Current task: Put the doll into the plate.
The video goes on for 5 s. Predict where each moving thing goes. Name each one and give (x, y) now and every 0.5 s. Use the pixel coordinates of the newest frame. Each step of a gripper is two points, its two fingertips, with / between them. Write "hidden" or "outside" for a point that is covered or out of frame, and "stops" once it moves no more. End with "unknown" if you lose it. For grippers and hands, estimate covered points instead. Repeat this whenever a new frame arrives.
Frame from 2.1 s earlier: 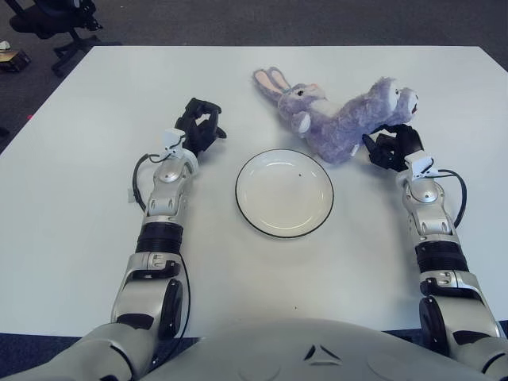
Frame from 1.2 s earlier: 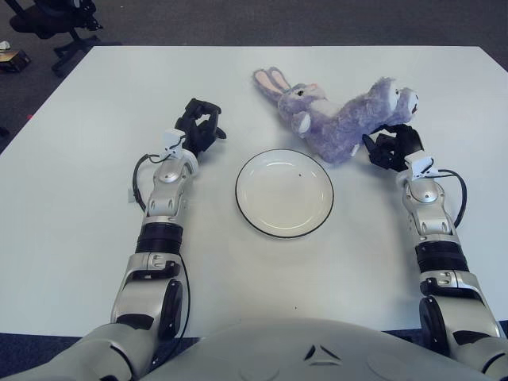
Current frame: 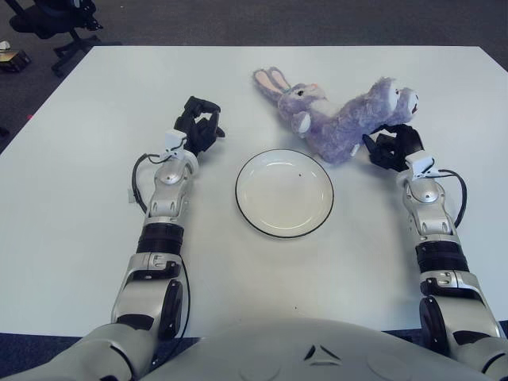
left gripper: (224, 136)/(219, 110) (232, 117)/(226, 102) (247, 115)/(247, 86) (261, 114)/(268, 70) (266, 113)/(287, 56) (271, 116)/(301, 57) (275, 122)/(311, 68) (279, 128)/(321, 79) (283, 132)/(325, 88) (286, 135)/(325, 91) (288, 138)/(324, 94)

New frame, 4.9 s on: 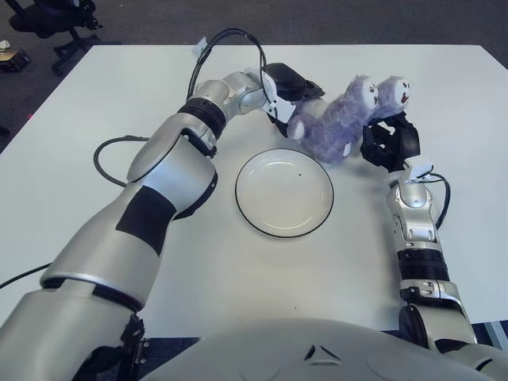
purple plush rabbit: (333, 116) (332, 114) (330, 112) (328, 112) (326, 113) (321, 115) (318, 115) (312, 111) (306, 106) (291, 93) (277, 88)
left gripper: (287, 137)/(324, 94) (290, 140)/(325, 94) (288, 140)/(326, 95) (284, 138)/(323, 98) (284, 137)/(320, 100) (281, 136)/(316, 100) (278, 135)/(311, 100) (271, 133)/(304, 99) (264, 131)/(296, 98) (253, 125)/(276, 90) (244, 122)/(261, 88)
right gripper: (365, 127)/(369, 124) (364, 130)/(365, 123) (362, 134)/(360, 132) (362, 136)/(356, 141) (362, 137)/(355, 143) stops

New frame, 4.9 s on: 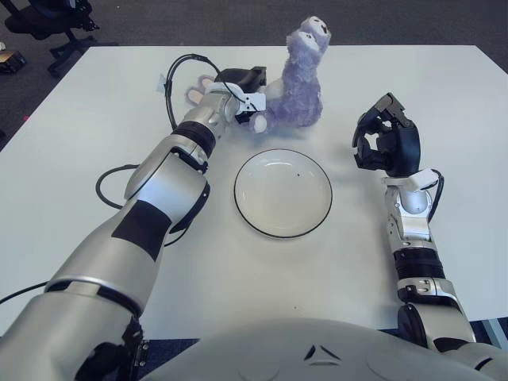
purple plush rabbit: (279, 88) (273, 88) (274, 87) (275, 82) (277, 74) (281, 72) (290, 78) (294, 97) (294, 121) (293, 146) (293, 153)
left gripper: (245, 122)/(263, 88) (240, 122)/(257, 87) (240, 121)/(258, 86) (238, 116)/(259, 80) (235, 109)/(261, 71) (236, 105)/(264, 66) (244, 109)/(270, 69) (249, 127)/(274, 81) (248, 143)/(275, 102) (249, 156)/(278, 116) (250, 161)/(281, 124)
right gripper: (360, 137)/(353, 145) (360, 137)/(353, 145) (359, 137)/(353, 146) (358, 136)/(355, 141) (358, 135)/(357, 132) (358, 133)/(359, 126) (359, 130)/(361, 124) (363, 126)/(364, 122) stops

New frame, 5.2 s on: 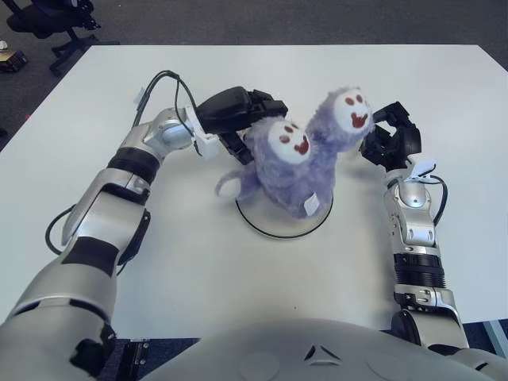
purple plush rabbit: (294, 156) (294, 162) (296, 168) (301, 174) (308, 178) (309, 182) (309, 186) stops
left gripper: (250, 164)/(282, 127) (251, 167)/(281, 133) (252, 170)/(280, 140) (252, 171)/(287, 143) (250, 171)/(299, 137) (249, 167)/(308, 125) (236, 143)/(304, 101) (221, 117)/(292, 60) (214, 109)/(274, 33) (205, 108)/(240, 27) (196, 115)/(200, 48)

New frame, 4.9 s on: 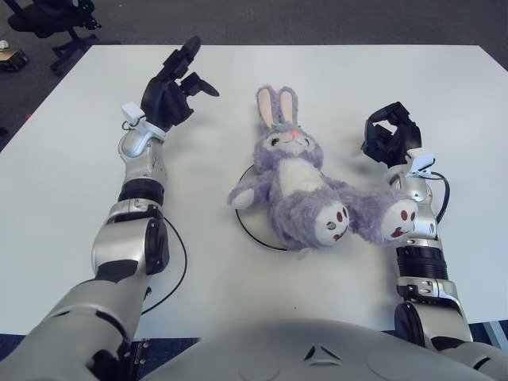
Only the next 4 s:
left gripper: (191, 112)/(198, 38) (217, 126)/(206, 88) (214, 132)/(209, 107) (216, 136)/(210, 112) (218, 141)/(211, 117) (220, 145)/(212, 121) stops
right gripper: (367, 123)/(370, 120) (369, 124)/(371, 120) (375, 125)/(379, 121) (377, 129)/(376, 126) (379, 133)/(374, 131) (380, 137)/(371, 136) (379, 135)/(371, 135) (373, 125)/(374, 122) (373, 124)/(375, 121)

